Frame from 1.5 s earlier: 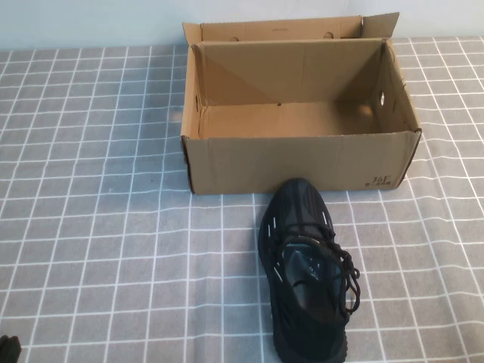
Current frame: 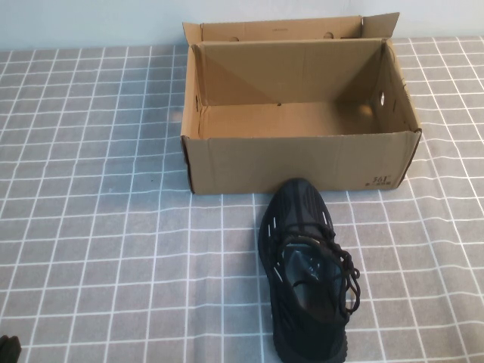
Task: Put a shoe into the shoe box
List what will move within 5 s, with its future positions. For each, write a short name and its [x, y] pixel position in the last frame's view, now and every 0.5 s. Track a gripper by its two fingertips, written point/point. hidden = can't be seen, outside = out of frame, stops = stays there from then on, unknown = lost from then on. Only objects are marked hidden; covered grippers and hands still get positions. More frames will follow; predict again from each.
black sneaker: [306, 272] [306, 272] [306, 272] [306, 272] [306, 272] [306, 272] [306, 272] [308, 275] [334, 274] [346, 225] [308, 200]
robot's right gripper: outside outside outside outside [394, 253]/[394, 253] [297, 266]/[308, 233] [302, 258]/[309, 226] [307, 247]/[308, 243] [338, 221]/[338, 220] [347, 156]/[347, 154] [338, 163]/[338, 162]

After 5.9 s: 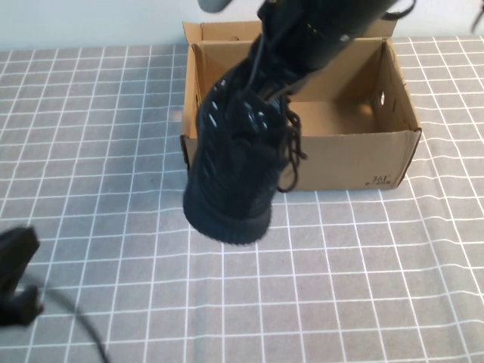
black sneaker: [239, 154] [241, 123] [261, 115] [275, 108] [277, 106] [273, 102] [276, 97] [289, 103] [296, 108] [288, 77] [299, 71]
brown cardboard shoe box: [297, 109] [297, 109] [297, 109] [297, 109] [297, 109] [297, 109] [297, 109] [298, 109] [302, 112] [308, 116] [308, 115]
robot's left gripper: [26, 237]/[26, 237] [138, 126]/[138, 126] [258, 107]/[270, 119] [237, 103]/[287, 138] [255, 112]/[303, 149] [243, 99]/[294, 133] [234, 103]/[275, 128] [246, 113]/[251, 117] [255, 119]/[259, 123] [227, 47]/[231, 50] [266, 35]/[268, 39]
robot's right gripper: [252, 88]/[253, 88] [262, 61]/[263, 60] [296, 48]/[296, 47] [291, 49]/[292, 48] [289, 48]/[290, 47] [281, 45]/[282, 45] [274, 47]/[275, 47] [275, 55]/[276, 54] [273, 47]/[292, 39] outside [428, 64]/[428, 64]

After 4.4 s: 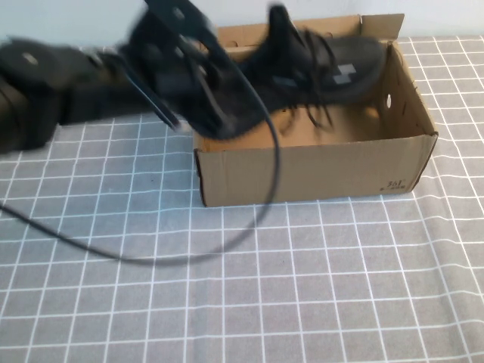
black sneaker: [286, 78] [297, 72] [305, 73] [299, 97] [298, 95] [300, 102] [296, 110] stops
robot's left gripper: [234, 67]/[238, 71] [262, 31]/[264, 35] [267, 56]/[269, 59] [267, 77]/[269, 79] [265, 75]/[267, 77] [266, 87]/[267, 89] [259, 75]/[266, 85] [254, 52]/[269, 67] outside outside [23, 164]/[23, 164]
robot's right gripper: outside [405, 37]/[405, 37] outside outside outside outside outside outside outside outside outside

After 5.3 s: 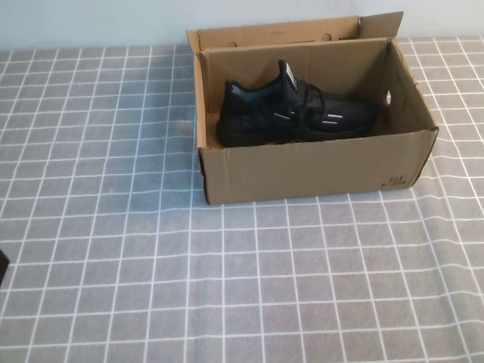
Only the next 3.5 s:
robot's left gripper: outside [38, 310]/[38, 310] [57, 329]/[57, 329] [58, 330]/[58, 330] [58, 330]/[58, 330] [58, 330]/[58, 330] outside outside

